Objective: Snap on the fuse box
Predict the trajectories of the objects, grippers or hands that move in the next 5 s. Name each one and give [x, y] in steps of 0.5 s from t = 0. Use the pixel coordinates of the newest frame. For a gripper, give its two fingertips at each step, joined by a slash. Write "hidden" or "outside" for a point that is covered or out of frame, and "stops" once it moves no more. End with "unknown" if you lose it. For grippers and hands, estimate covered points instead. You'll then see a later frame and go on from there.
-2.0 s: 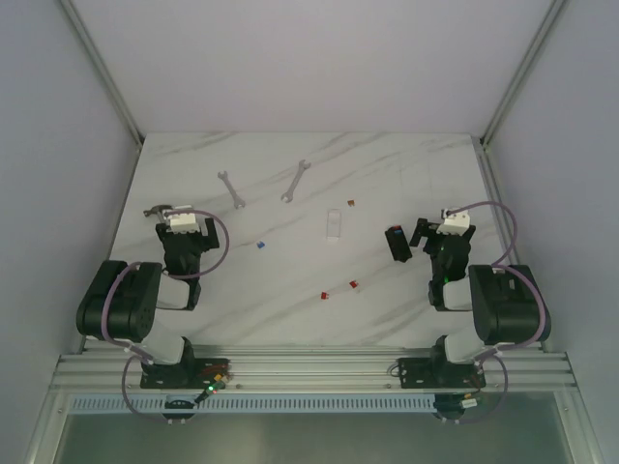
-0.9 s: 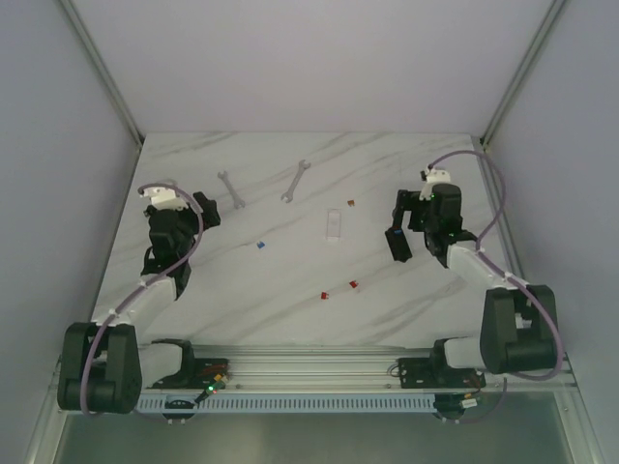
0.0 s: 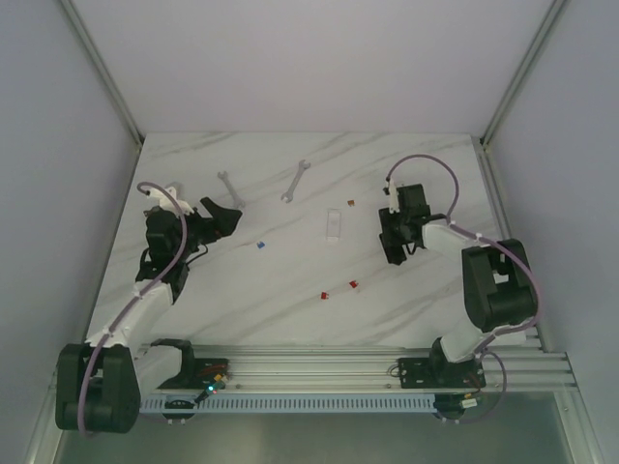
black fuse box: [393, 246] [342, 245] [314, 254] [310, 255] [309, 248] stops
robot's left gripper: [217, 219]/[239, 211] [226, 228]/[245, 220] [232, 237]/[252, 229] [241, 245]/[261, 237] [252, 246]/[272, 240] [253, 247]/[273, 241] [242, 256]/[263, 248] [229, 257]/[252, 247] stops
robot's right gripper: [384, 240]/[397, 237] [331, 241]/[340, 232] [300, 259]/[307, 245] [315, 269]/[328, 247] [327, 250]/[344, 231] [323, 255]/[342, 237] [323, 289]/[331, 276] [318, 299]/[324, 287] stops

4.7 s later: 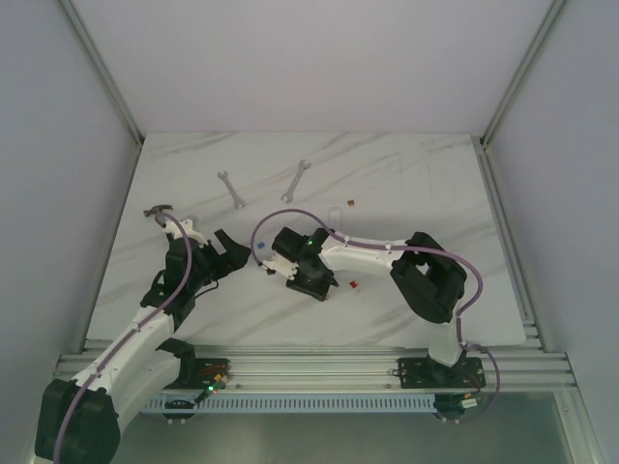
red blade fuse: hidden hidden hidden hidden hidden hidden hidden hidden [312, 246] [318, 256] [318, 258]
robot's left gripper: [225, 260]/[248, 249] [235, 256]/[258, 248] [263, 249]/[283, 249] [279, 241]/[296, 250] [296, 239]/[306, 246] [302, 235]/[308, 240] [307, 238]/[307, 238] [306, 239]/[306, 239] [312, 248]/[312, 248] [317, 258]/[317, 258] [318, 260]/[318, 260]
robot's right gripper: [321, 300]/[323, 292] [319, 290]/[322, 284] [311, 253]/[318, 249] [305, 235]/[312, 233] [304, 233]/[311, 232] [304, 235]/[310, 235] [304, 235]/[311, 234] [308, 233]/[321, 227] [321, 252]/[327, 236] [320, 264]/[321, 253] [319, 263]/[319, 256]

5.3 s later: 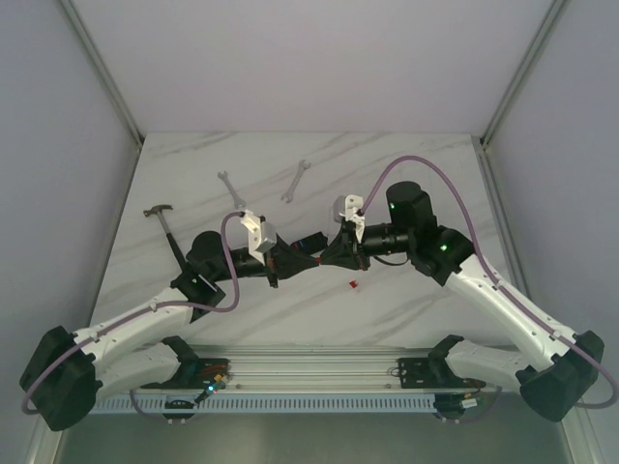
black fuse box: [309, 244] [309, 244] [309, 244] [309, 245] [310, 251] [311, 265] [313, 283] stops
robot's left gripper: [319, 261]/[319, 261] [320, 262]/[320, 262] [305, 232]/[319, 250] [304, 222]/[325, 239] [312, 236]/[325, 249] [316, 259]/[326, 269] [312, 269]/[332, 280] [288, 272]/[308, 274] [290, 290]/[304, 289] [287, 288]/[301, 287] [285, 285]/[298, 282]
robot's right gripper: [319, 261]/[319, 258] [320, 261]/[320, 259] [336, 234]/[337, 233] [355, 225]/[357, 224] [356, 226]/[357, 225] [352, 231]/[353, 230] [346, 242]/[348, 241] [329, 261]/[331, 260] [320, 267]/[321, 266] [313, 277]/[315, 277] [311, 275]/[313, 274]

